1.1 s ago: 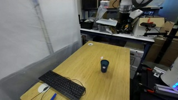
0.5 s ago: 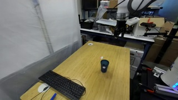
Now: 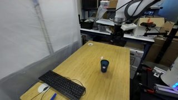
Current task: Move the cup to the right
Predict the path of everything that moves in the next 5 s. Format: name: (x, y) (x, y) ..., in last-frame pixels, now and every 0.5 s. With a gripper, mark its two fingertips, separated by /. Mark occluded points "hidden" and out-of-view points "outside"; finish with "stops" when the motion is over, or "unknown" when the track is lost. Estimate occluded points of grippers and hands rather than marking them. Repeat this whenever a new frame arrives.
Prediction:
gripper: (119, 41)/(112, 44) (116, 48)/(110, 50) (115, 53)/(109, 56) (112, 55)/(106, 58) (112, 55)/(105, 58) (113, 58)/(106, 61) (111, 59)/(104, 61) (110, 61)/(104, 62) (112, 62)/(105, 63) (110, 64)/(106, 64) (107, 64)/(106, 64)

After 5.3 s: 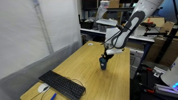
dark blue cup: (103, 64) (108, 56) (112, 52) (114, 52) (115, 54) stops
gripper: (107, 62)/(106, 62) (111, 55)/(111, 55) (115, 50)/(115, 50) (118, 52)/(117, 52) (118, 54)/(118, 54) (117, 54)/(117, 54) (117, 54)/(116, 54) (119, 55)/(115, 54) (120, 53)/(113, 51) (121, 51)/(114, 49) (124, 49)/(116, 47)

